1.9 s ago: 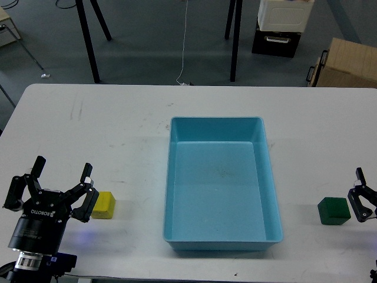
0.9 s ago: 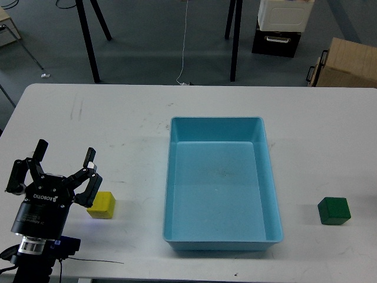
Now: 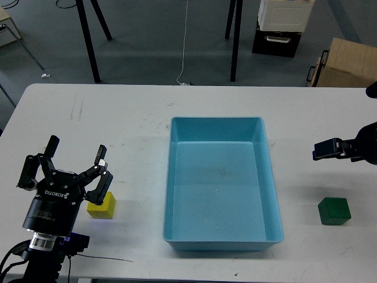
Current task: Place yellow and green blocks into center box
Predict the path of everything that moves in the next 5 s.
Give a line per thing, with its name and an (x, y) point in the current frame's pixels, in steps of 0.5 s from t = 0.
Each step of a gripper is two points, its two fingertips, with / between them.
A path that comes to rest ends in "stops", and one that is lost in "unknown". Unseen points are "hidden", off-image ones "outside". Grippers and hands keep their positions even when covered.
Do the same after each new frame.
green block: (334, 211) (334, 211) (334, 211) (321, 193) (243, 171) (215, 174) (214, 181) stops
left gripper: (55, 137)/(103, 147) (57, 139)/(105, 149) (62, 140)/(110, 151) (62, 139)/(111, 150) (62, 140)/(110, 151) (64, 141)/(112, 152) (66, 137)/(113, 149) (58, 129)/(107, 141) (51, 121)/(101, 132) (36, 115)/(87, 125) (8, 41)/(32, 51)
right gripper: (316, 154)/(318, 147) (322, 199)/(325, 192) (318, 206)/(322, 200) (308, 191)/(312, 185) (230, 167)/(234, 160) (200, 165)/(205, 157) (222, 85)/(229, 58) (298, 15)/(325, 0) (359, 119)/(368, 115) (376, 158)/(376, 155) outside

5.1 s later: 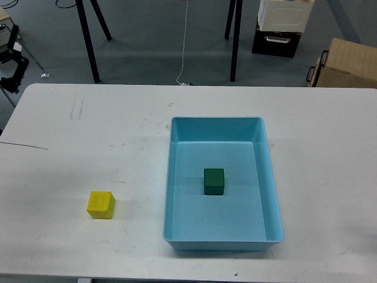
yellow block: (101, 205) (101, 205) (101, 205) (101, 205) (104, 201) (118, 175) (132, 150) (188, 148) (214, 171) (209, 165) (214, 175)
left gripper: (0, 16)/(16, 27) (138, 46)/(134, 83) (159, 106)/(146, 129) (134, 163)/(127, 168) (122, 185)/(118, 181) (132, 169)/(128, 163) (143, 153)/(138, 146) (200, 157)/(195, 148) (227, 180)/(221, 172) (224, 171)/(215, 163) (242, 159)/(227, 150)
right gripper: outside (375, 153)/(376, 150) (375, 155)/(376, 152) (376, 158)/(376, 155) (376, 161)/(376, 158) (376, 162)/(376, 159) (376, 163)/(376, 161) (376, 166)/(376, 163) (376, 167)/(376, 164) (376, 170)/(376, 167) (376, 173)/(376, 170)

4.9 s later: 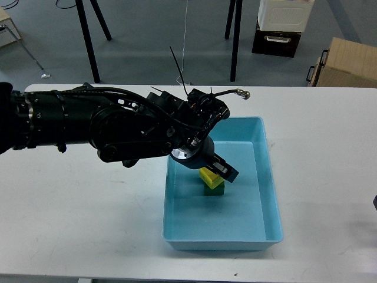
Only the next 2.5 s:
left gripper: (234, 176)/(218, 167) (285, 64)/(281, 54) outside (0, 97)/(59, 92) (7, 159)/(59, 161) (36, 189)/(84, 191)
right gripper: (376, 173)/(376, 170) outside outside (355, 172)/(376, 167) (356, 182)/(376, 178) (366, 180)/(376, 177)

